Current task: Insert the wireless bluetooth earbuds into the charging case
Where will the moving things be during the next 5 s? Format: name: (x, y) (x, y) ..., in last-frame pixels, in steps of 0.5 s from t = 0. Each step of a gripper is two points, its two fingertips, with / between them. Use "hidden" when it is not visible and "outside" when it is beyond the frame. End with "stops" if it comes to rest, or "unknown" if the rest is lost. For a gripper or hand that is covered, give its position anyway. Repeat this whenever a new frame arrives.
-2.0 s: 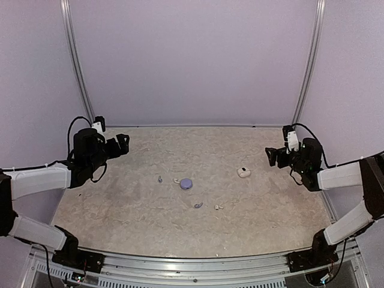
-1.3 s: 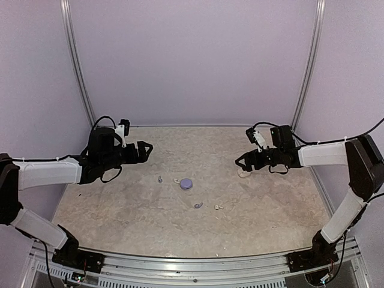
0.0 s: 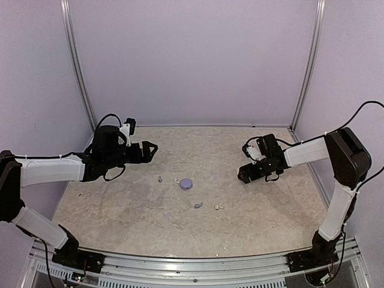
white charging case: hidden (245, 169) (247, 167) (241, 167) (232, 170) (224, 173) (208, 180) (203, 190) hidden hidden (199, 179)
robot's left gripper: (138, 148)/(157, 147) (136, 147)/(155, 147) (136, 147)/(155, 147) (135, 143)/(154, 143) (135, 144)/(154, 144) (139, 144)/(157, 144) (165, 165)/(175, 166) (191, 184)/(195, 187) (196, 189)/(200, 190) (202, 191)/(203, 192) (194, 176)/(195, 179)
robot's right gripper: (239, 177)/(255, 171) (255, 171)/(271, 167) (241, 168)/(255, 166) (235, 169)/(248, 166) (235, 172)/(246, 168) (238, 174)/(244, 170) (203, 187)/(208, 176) (204, 199)/(206, 184) (205, 201)/(207, 186) (206, 201)/(208, 184) (218, 186)/(233, 157)

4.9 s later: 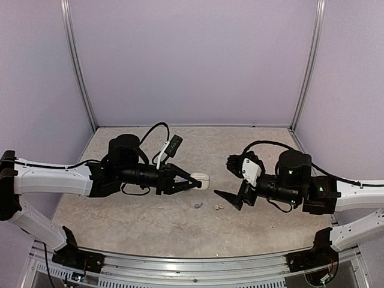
white charging case: (200, 181) (195, 162) (203, 168) (208, 165) (211, 162) (211, 161) (211, 161) (211, 168) stops
robot's left gripper: (196, 181)/(197, 183) (192, 162)/(192, 166) (201, 168)/(202, 174) (205, 163)/(206, 169) (207, 161)/(208, 167) (207, 160)/(208, 166) (207, 159)/(208, 166) (206, 145)/(210, 156) (206, 152)/(208, 165) (208, 162)/(209, 169) (209, 164)/(209, 170)
robot's right gripper: (216, 191)/(229, 160) (218, 187)/(220, 166) (212, 185)/(211, 172) (211, 178)/(210, 170) (212, 175)/(210, 167) (212, 173)/(211, 165) (211, 171)/(211, 165) (211, 177)/(211, 172) stops

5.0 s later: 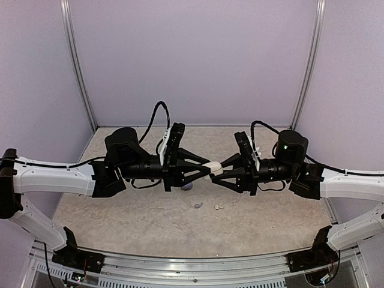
white charging case: (212, 170) (212, 167) (213, 167) (213, 167) (211, 167) (212, 169) (213, 170) (217, 169) (227, 164) stops
robot's left gripper: (209, 164)/(209, 170) (209, 161)/(209, 167) (209, 161)/(210, 167) (209, 159)/(210, 168) (202, 146)/(205, 155) (197, 150)/(201, 164) (202, 151)/(206, 161) (184, 147)/(191, 157) (161, 159)/(172, 160) (167, 168)/(179, 167) (170, 176)/(180, 176)
robot's right gripper: (212, 180)/(211, 171) (212, 178)/(211, 169) (212, 179)/(211, 169) (212, 176)/(211, 170) (212, 178)/(211, 171) (212, 179)/(212, 173) (212, 182)/(211, 175) (219, 178)/(219, 173) (227, 173)/(227, 168) stops

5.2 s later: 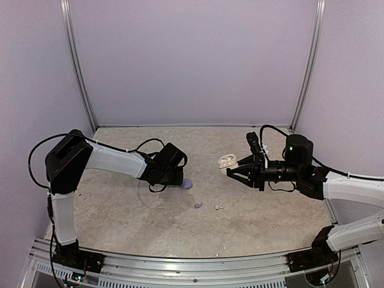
white earbud one: hidden hidden hidden (172, 182) hidden hidden hidden hidden (147, 228) (147, 228) hidden
robot's left gripper: (171, 177)/(180, 178) (170, 182)/(176, 183) (164, 184)/(171, 186) (172, 172)/(179, 174) (171, 179)/(176, 181) (170, 182)/(174, 184) (155, 218)/(159, 220) (147, 223)/(154, 227) (148, 223)/(154, 227) (149, 223)/(153, 225) (168, 183)/(172, 185)

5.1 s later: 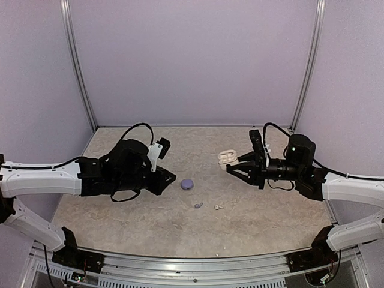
white earbud one: hidden (189, 158) (204, 156) (212, 156) (216, 157) (217, 156) (218, 154) (220, 152) (222, 153) (224, 155) (227, 155)
robot's left gripper: (171, 176)/(175, 177) (188, 154)/(191, 158) (206, 155)/(209, 159) (212, 156)/(215, 160) (216, 156)/(219, 160) (216, 154)/(219, 159) (216, 155)/(219, 159) (219, 152)/(223, 155) (221, 151)/(225, 155) (221, 154)/(227, 160) (216, 154)/(228, 166)
robot's right gripper: (228, 168)/(229, 164) (232, 172)/(233, 166) (227, 177)/(227, 169) (223, 176)/(223, 169) (222, 174)/(223, 167) (223, 173)/(223, 166) (223, 171)/(224, 164) (224, 167)/(226, 160) (225, 166)/(227, 160) stops

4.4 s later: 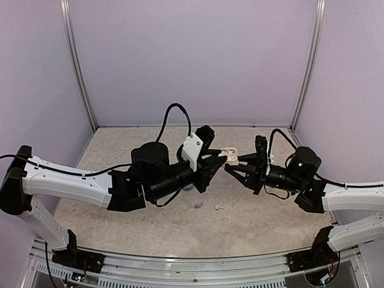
white charging case: (229, 157) (231, 156) (234, 155) (238, 154) (243, 155) (244, 155) (245, 155) (246, 155) (246, 156) (244, 160) (235, 177)
white earbud one: (223, 155) (226, 155) (229, 155) (234, 154) (239, 155) (240, 155) (241, 155) (241, 155) (242, 156) (240, 161) (232, 179)
robot's left gripper: (221, 154)/(226, 159) (219, 152)/(228, 162) (202, 158)/(214, 174) (197, 168)/(205, 182) (207, 202)/(212, 213) (212, 207)/(215, 217) (212, 207)/(215, 215) (215, 205)/(217, 212) (216, 205)/(218, 210) (209, 206)/(211, 210) (197, 190)/(198, 196)
robot's right gripper: (226, 167)/(227, 161) (227, 166)/(228, 161) (229, 165)/(230, 159) (237, 162)/(238, 156) (242, 162)/(243, 157) (243, 164)/(244, 159) (243, 164)/(245, 159) (244, 163)/(245, 159) (244, 164)/(246, 159) (243, 167)/(245, 162) (236, 188)/(235, 182)

